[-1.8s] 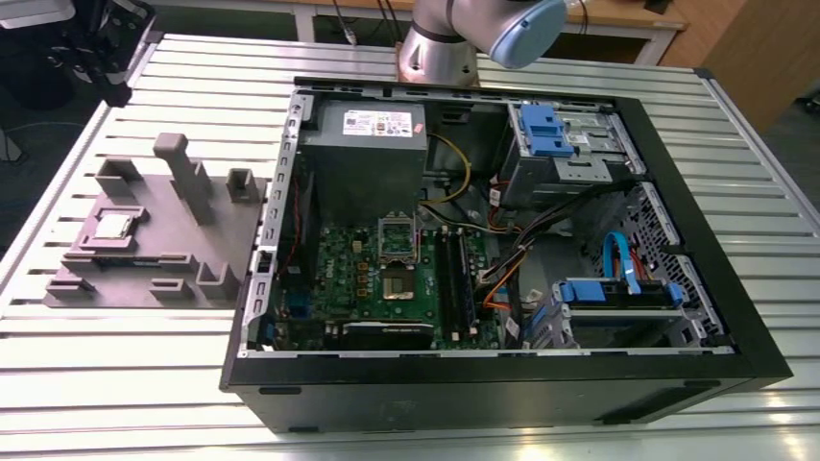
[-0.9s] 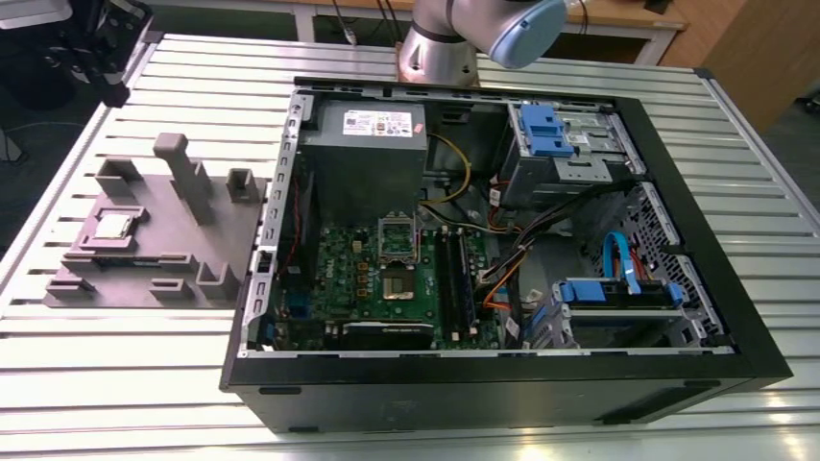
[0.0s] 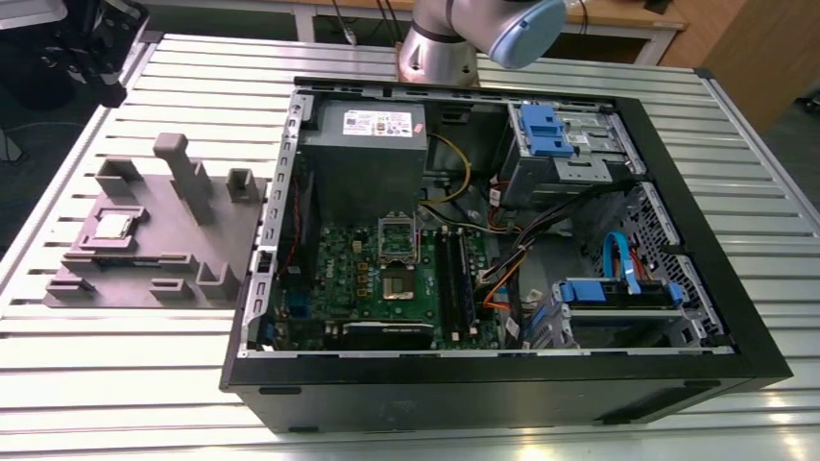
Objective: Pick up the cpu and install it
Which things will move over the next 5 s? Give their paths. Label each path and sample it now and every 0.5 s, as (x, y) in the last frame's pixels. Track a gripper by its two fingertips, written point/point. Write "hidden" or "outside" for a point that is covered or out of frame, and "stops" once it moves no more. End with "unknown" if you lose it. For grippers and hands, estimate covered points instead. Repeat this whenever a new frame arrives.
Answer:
gripper: (116, 110)/(115, 110) (111, 111)/(111, 111) (105, 111)/(105, 111) (94, 111)/(93, 111) (79, 111)/(79, 111) (66, 111)/(65, 111) (53, 112)/(53, 112) (43, 112)/(42, 112) (33, 112)/(32, 112) stops

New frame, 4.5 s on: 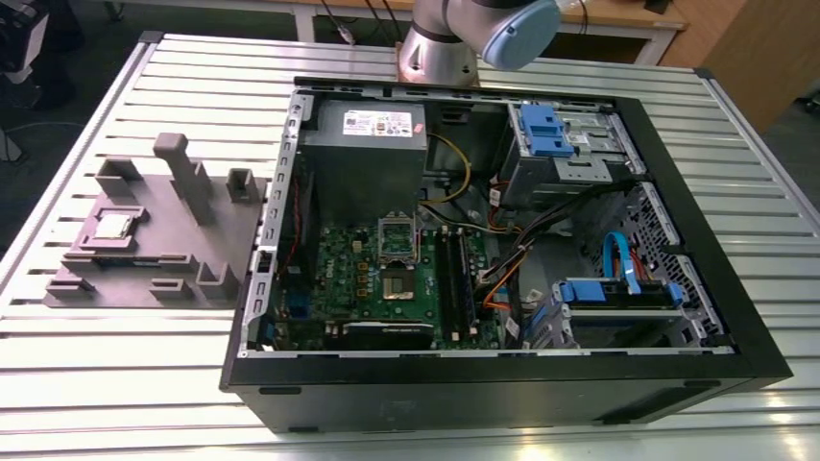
gripper: (30, 112)/(30, 112) (30, 112)/(29, 112) (30, 112)/(29, 112) (33, 112)/(26, 112) (45, 113)/(14, 111) (52, 112)/(4, 109) (53, 111)/(5, 108) (54, 111)/(5, 109) (52, 111)/(2, 109) (45, 111)/outside (45, 112)/outside

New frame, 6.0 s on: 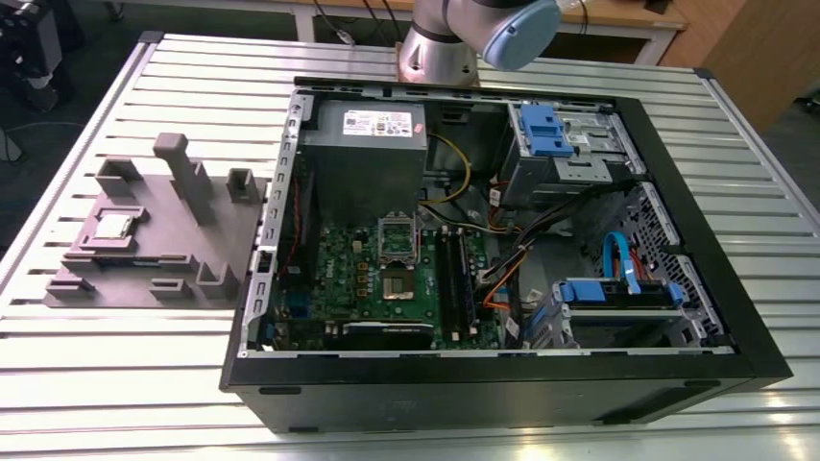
gripper: (48, 115)/outside (50, 117)/outside (51, 119)/(1, 116) (53, 121)/(3, 118) (54, 123)/(4, 120) (55, 124)/(5, 121) (56, 125)/(6, 122) (56, 126)/(7, 123) (58, 128)/(9, 125) (60, 131)/(11, 128) (62, 133)/(13, 130)

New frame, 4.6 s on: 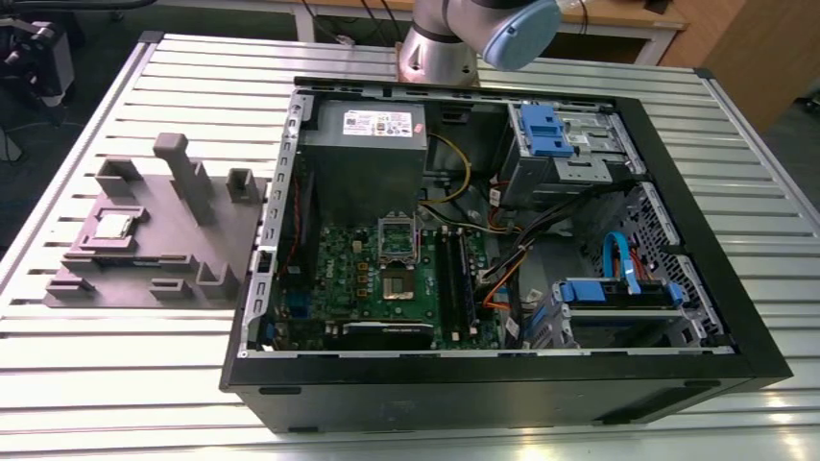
gripper: (60, 131)/(12, 128) (62, 133)/(14, 130) (64, 135)/(16, 132) (66, 138)/(18, 135) (66, 139)/(19, 136) (69, 140)/(21, 138) (72, 142)/(25, 139) (75, 149)/(28, 146) stops

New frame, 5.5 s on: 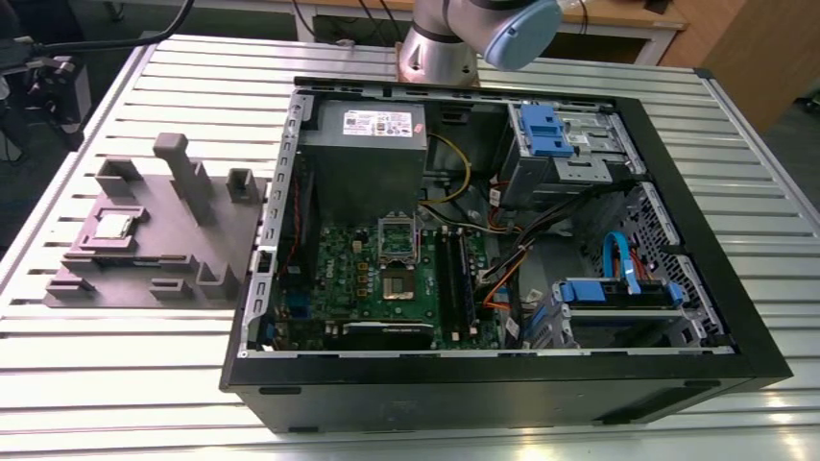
gripper: (77, 155)/(30, 153) (77, 157)/(31, 155) (78, 158)/(31, 156) (78, 159)/(32, 157) (79, 160)/(33, 158) (80, 162)/(34, 160) (81, 163)/(35, 161) (81, 163)/(35, 162) (83, 166)/(37, 164) (87, 171)/(41, 169) (89, 175)/(44, 174)

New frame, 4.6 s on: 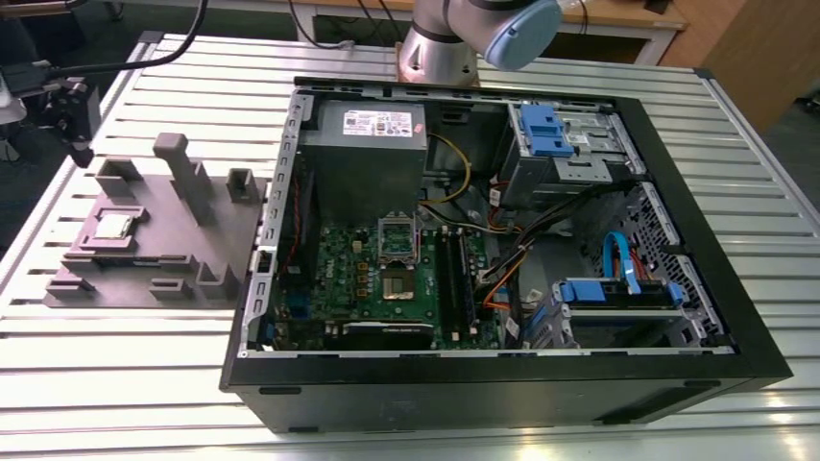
gripper: (87, 172)/(42, 170) (90, 176)/(44, 174) (92, 178)/(48, 177) (97, 180)/(53, 180) (101, 182)/(57, 182) (101, 187)/(57, 188) (104, 194)/(61, 195) (108, 199)/(65, 200) stops

